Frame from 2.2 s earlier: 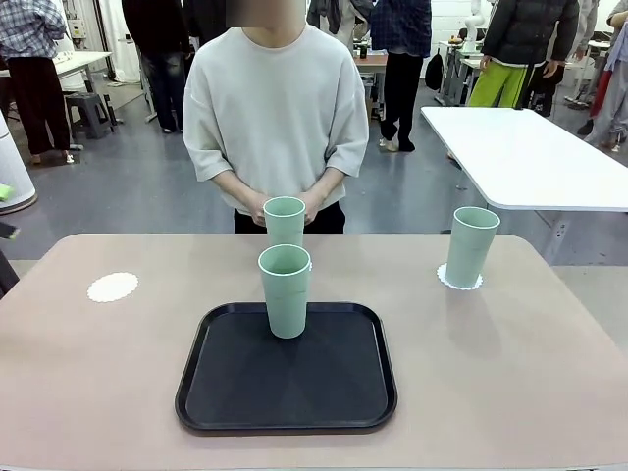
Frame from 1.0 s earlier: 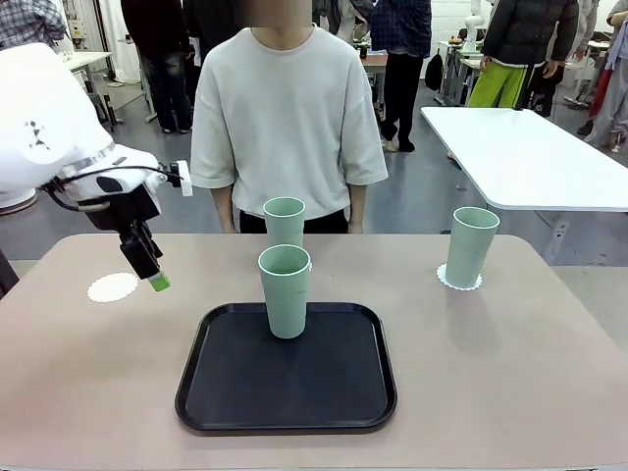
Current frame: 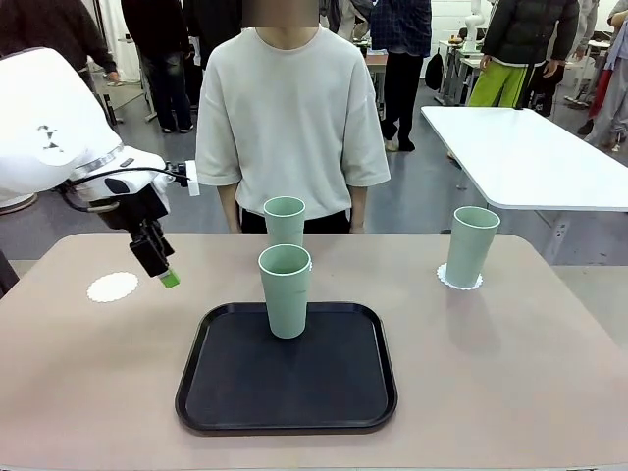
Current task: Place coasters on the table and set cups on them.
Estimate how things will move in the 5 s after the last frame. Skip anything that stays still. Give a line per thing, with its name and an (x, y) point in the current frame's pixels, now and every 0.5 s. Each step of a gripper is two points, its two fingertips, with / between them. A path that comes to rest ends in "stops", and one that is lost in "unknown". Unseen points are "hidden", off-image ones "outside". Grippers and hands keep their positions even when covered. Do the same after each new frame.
robot's left gripper: (173, 284)/(169, 256) (218, 282)/(228, 255) (195, 282)/(214, 254) (211, 289)/(222, 257) (215, 282)/(223, 251) (216, 283)/(224, 252) (222, 304)/(237, 271) (232, 315)/(247, 282) (244, 311)/(257, 280) (255, 307)/(266, 278) (261, 310)/(272, 281)

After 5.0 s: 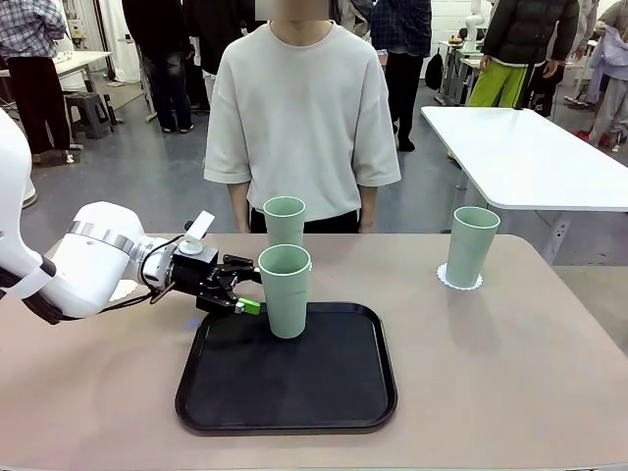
light green cup: (286, 290) (286, 290) (286, 290) (287, 292) (286, 288) (278, 276) (215, 209) (195, 194) (183, 194) (124, 186) (79, 174)
robot's left gripper: (261, 310)/(272, 281) (267, 313)/(278, 284) (275, 316)/(287, 286) (284, 319)/(297, 289) (294, 316)/(302, 298) (283, 308)/(296, 282) (209, 227)/(226, 204) (202, 223)/(219, 201) (184, 217)/(201, 196) (125, 212)/(144, 191) (78, 197)/(95, 177)

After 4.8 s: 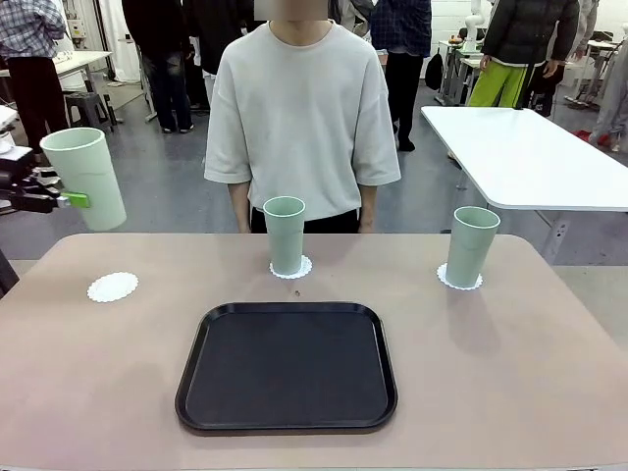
light green cup: (86, 178) (69, 168) (68, 186) (67, 204) (66, 223) (87, 239) (97, 246) (92, 247) (93, 253) stops
robot's left gripper: (87, 201)/(106, 181) (73, 194)/(90, 173) (74, 196)/(92, 175) (65, 230)/(87, 207) (70, 251)/(90, 225) (90, 262)/(107, 239) (97, 265)/(112, 245) (92, 267)/(108, 247) (93, 276)/(110, 256) stops

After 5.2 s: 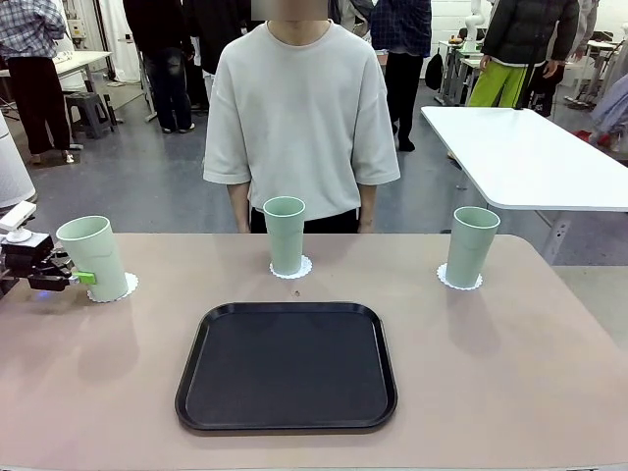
robot's left gripper: (95, 280)/(113, 258) (96, 279)/(114, 257) (97, 279)/(114, 257) (94, 281)/(114, 257) (95, 282)/(115, 258) (90, 284)/(112, 262) (82, 283)/(103, 261) (42, 272)/(66, 249) outside/(5, 188) (9, 245)/(48, 206) (25, 264)/(55, 227)

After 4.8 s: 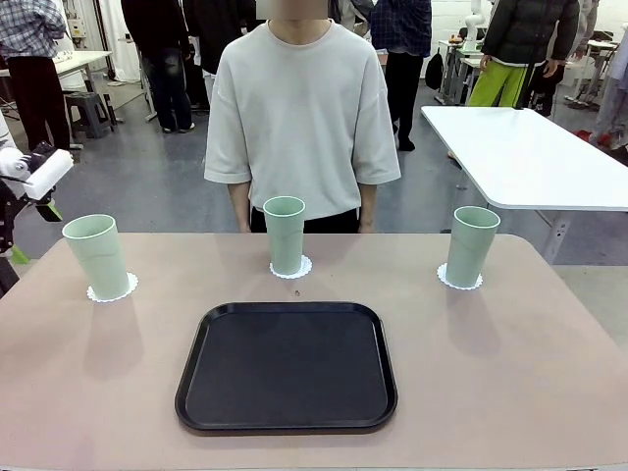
robot's left gripper: (24, 260)/(56, 222) (25, 261)/(56, 223) (25, 260)/(57, 222) (37, 281)/(66, 250) (46, 249)/(48, 258) (58, 254)/(52, 276) outside/(2, 280) outside outside stops

